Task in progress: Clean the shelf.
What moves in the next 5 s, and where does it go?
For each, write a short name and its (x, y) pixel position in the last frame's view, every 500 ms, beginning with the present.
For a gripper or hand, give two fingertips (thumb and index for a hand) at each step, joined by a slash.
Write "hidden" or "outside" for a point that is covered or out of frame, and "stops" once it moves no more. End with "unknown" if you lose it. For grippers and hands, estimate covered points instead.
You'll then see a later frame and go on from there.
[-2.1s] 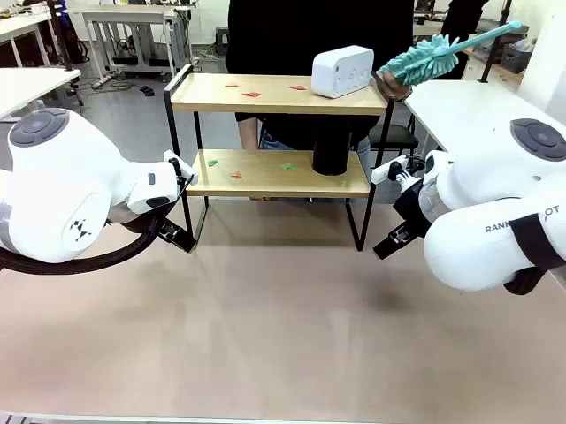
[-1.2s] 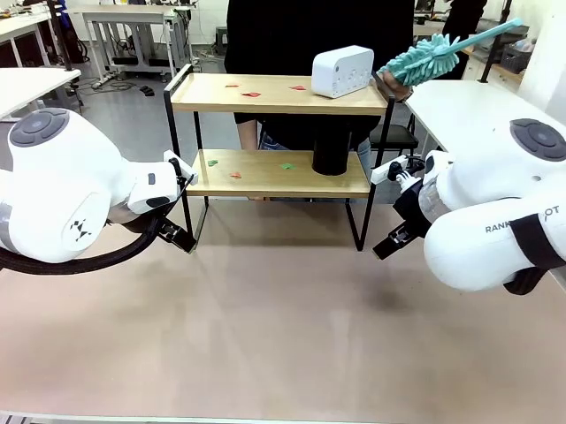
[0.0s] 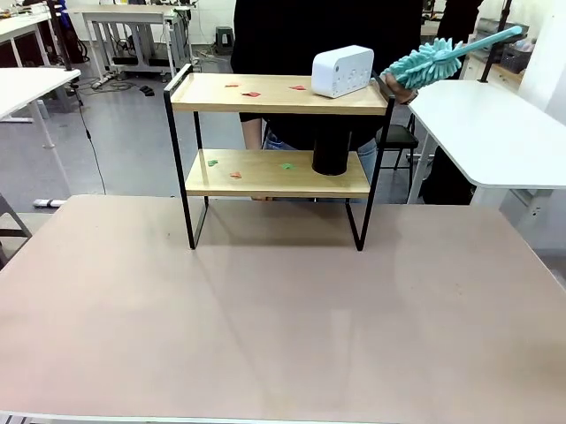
turquoise duster: (442, 60) (444, 74) (454, 97) (472, 124) (472, 124) (472, 125) (468, 121) stops
hand on the right: (407, 67)/(387, 75) (409, 74)/(391, 82) (417, 82)/(400, 93) (432, 91)/(414, 106) (432, 90)/(414, 104) (431, 90)/(413, 104) (428, 88)/(409, 102) stops
robot's right gripper: outside/(562, 177) outside outside outside outside outside (528, 169)/(542, 121) (492, 171)/(504, 120) (486, 162)/(493, 110) (483, 157)/(488, 117) (487, 150)/(491, 122)

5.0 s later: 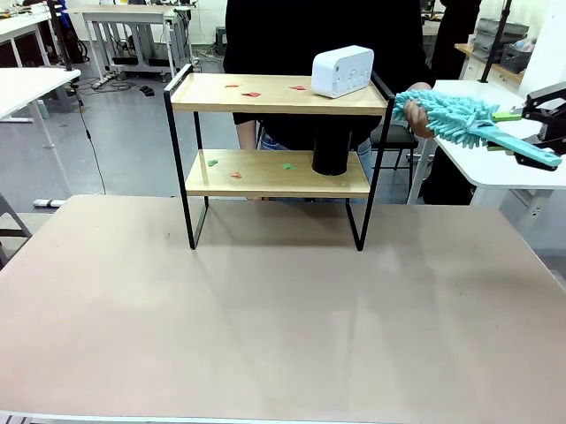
turquoise duster: (467, 124) (468, 119) (468, 118) (531, 79) (553, 115) (547, 150) (548, 146) (548, 145) (548, 145) (542, 101) (535, 46)
white power socket box: (342, 72) (342, 72) (342, 72) (342, 72) (342, 72) (342, 72) (342, 72) (343, 15) (312, 16) (289, 18) (269, 21)
hand on the left: (264, 198)/(256, 210) (262, 198)/(254, 210) (261, 198)/(253, 210) (249, 198)/(241, 210) (237, 196)/(229, 208) (237, 196)/(229, 208) (247, 197)/(239, 209) (254, 198)/(246, 210) (249, 198)/(241, 210) (243, 197)/(235, 209) (237, 196)/(229, 208)
hand on the right: (427, 89)/(408, 102) (426, 87)/(404, 106) (423, 86)/(393, 131) (385, 174)/(398, 185) (356, 181)/(358, 195) (370, 186)/(376, 198) (340, 71)/(357, 101) (341, 4)/(350, 13) (304, 8)/(316, 10) (280, 12)/(291, 14) (260, 16)/(268, 19)
robot's right gripper: (487, 150)/(491, 122) (487, 141)/(488, 134) (488, 141)/(489, 134) outside outside outside outside outside outside outside outside

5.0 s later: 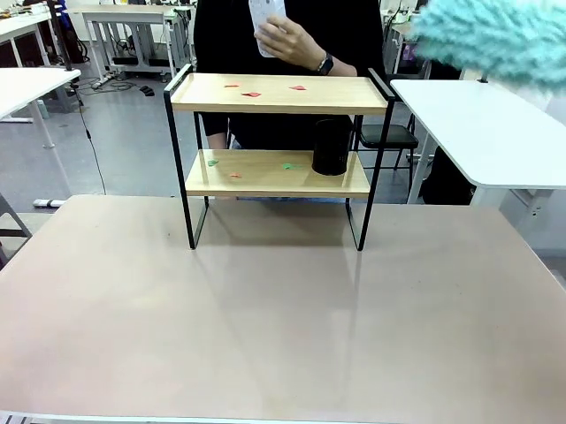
turquoise duster: (535, 46) (442, 35) (373, 56) (351, 71) (324, 81) (295, 89) (297, 102) (324, 112) (380, 103) (491, 96) (530, 81)
white power socket box: (269, 21) (288, 9) (317, 0) (325, 1) (324, 3) (322, 4) (320, 5) stops
salmon paper scrap: (232, 86) (232, 86) (232, 86) (232, 86) (221, 87) (208, 89) (193, 93) stops
red paper scrap: (251, 94) (251, 94) (251, 94) (251, 94) (243, 98) (233, 103) (239, 185) (256, 281) stops
red paper scrap: (298, 87) (298, 87) (298, 87) (298, 87) hidden hidden hidden (271, 181) stops
hand on the left: (237, 196)/(229, 208) (240, 195)/(232, 208) (256, 196)/(248, 208) (265, 198)/(257, 210) (266, 198)/(258, 210) (264, 198)/(256, 210) stops
hand on the right: (260, 16)/(268, 19) (281, 2)/(287, 2) (310, 0)/(302, 0) (317, 0)/(311, 0) (317, 0)/(312, 0) (315, 0)/(310, 0) stops
robot's right gripper: outside (452, 54)/(448, 49) (399, 82)/(395, 78) (375, 96)/(370, 93) (353, 103)/(348, 100) (320, 112)/(315, 110) (352, 125)/(349, 123) (392, 127)/(391, 126) (425, 115)/(424, 112) outside outside

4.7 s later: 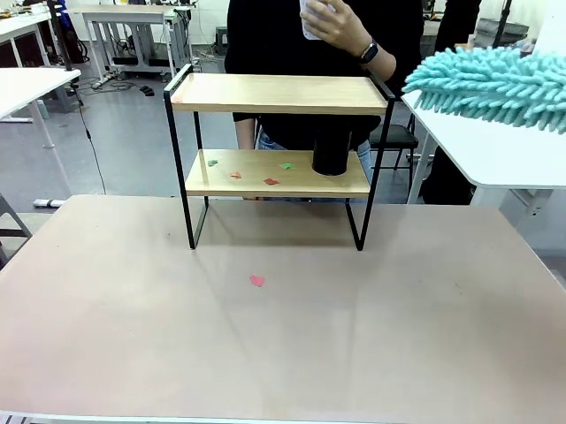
turquoise duster: (535, 93) (527, 74) (519, 55) (402, 46) (395, 67) (360, 67) (307, 76) (289, 83) (281, 88) (277, 93) (292, 96)
robot's right gripper: outside outside outside (462, 81)/(462, 74) (457, 99)/(457, 94) (419, 96)/(418, 92) (359, 99)/(356, 96) (339, 99)/(336, 96) (325, 102)/(322, 100) (358, 108)/(358, 106) (385, 107)/(386, 104)

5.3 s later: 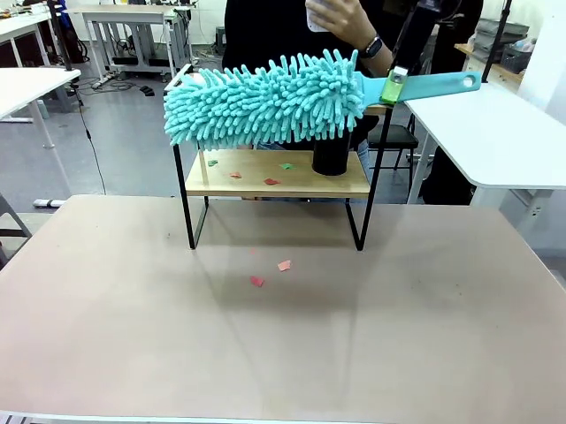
turquoise duster: (301, 97) (387, 72) (512, 59) (558, 128) (554, 163) (557, 159) (557, 160) (556, 165) (555, 170) (544, 178) (494, 199)
white power socket box: (323, 3) (323, 3) (324, 3) (329, 17) (334, 62) (335, 72) stops
black cup: (331, 148) (331, 148) (331, 148) (331, 148) (331, 148) (331, 148) (331, 148) (320, 96) (309, 45) (300, 5) (299, 7)
hand on the left: (259, 198)/(251, 210) (259, 198)/(251, 210) (259, 198)/(251, 210) (259, 198)/(251, 210) (255, 198)/(247, 210) (247, 197)/(239, 209) (246, 197)/(238, 209) stops
hand on the right: (315, 0)/(317, 0) (315, 0)/(317, 0) (316, 0)/(319, 0) (318, 7)/(327, 10) (321, 36)/(346, 43) (309, 46)/(361, 32) (303, 128)/(352, 141) (298, 82)/(333, 91) (292, 37)/(313, 41) (287, 0)/(298, 1) (286, 0)/(295, 2)
robot's right gripper: (386, 106)/(387, 103) (453, 78)/(455, 73) outside outside outside outside outside outside outside outside outside

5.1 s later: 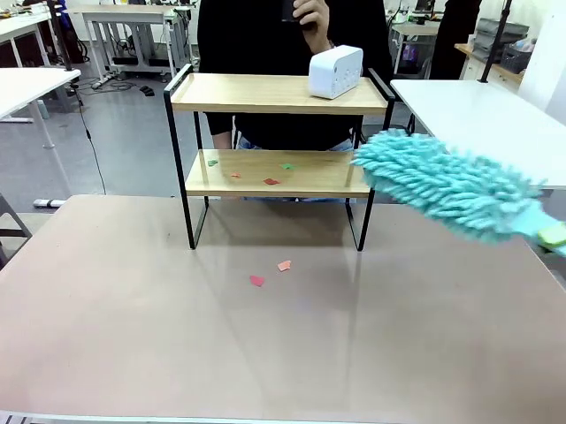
turquoise duster: (485, 203) (422, 214) (417, 215) (371, 193) (346, 182) (327, 174) (302, 175) (278, 181) (259, 190) (253, 205) (265, 215)
black cup: (299, 7) (308, 3) (325, 1) (329, 2) stops
red paper scrap: (271, 181) (271, 181) (271, 181) (271, 181) (271, 181) (271, 180) (266, 175) (244, 183) (227, 208) (227, 279) (227, 279)
orange paper scrap: (235, 175) (235, 175) (235, 175) (235, 175) (235, 175) (235, 174) (235, 170) (232, 177) (211, 189) (186, 231) (181, 290)
green paper scrap: (212, 163) (212, 163) (212, 163) (212, 163) (212, 163) (212, 163) (212, 160) (210, 164) (195, 172) (167, 206) (140, 246)
green paper scrap: (287, 166) (287, 166) (287, 166) (287, 166) (285, 165) (284, 164) (261, 162) (233, 169) (213, 175) hidden hidden
hand on the left: (241, 197)/(233, 209) (249, 197)/(241, 210) (264, 198)/(256, 210) (267, 198)/(259, 210) (267, 198)/(259, 210) (266, 198)/(258, 210) (262, 196)/(255, 209) (265, 198)/(257, 210) outside outside outside
hand on the right: (286, 0)/(294, 3) (295, 0)/(306, 1) (312, 0)/(323, 0) (316, 0)/(326, 0) stops
robot's right gripper: (548, 249)/(549, 243) (464, 259)/(463, 254) (457, 256)/(455, 251) (393, 232)/(389, 229) (364, 210)/(360, 206) (346, 206)/(342, 203) (315, 207)/(311, 204) (300, 213)/(295, 211) (281, 220)/(276, 218) (280, 239)/(276, 237) (319, 241)/(316, 239)

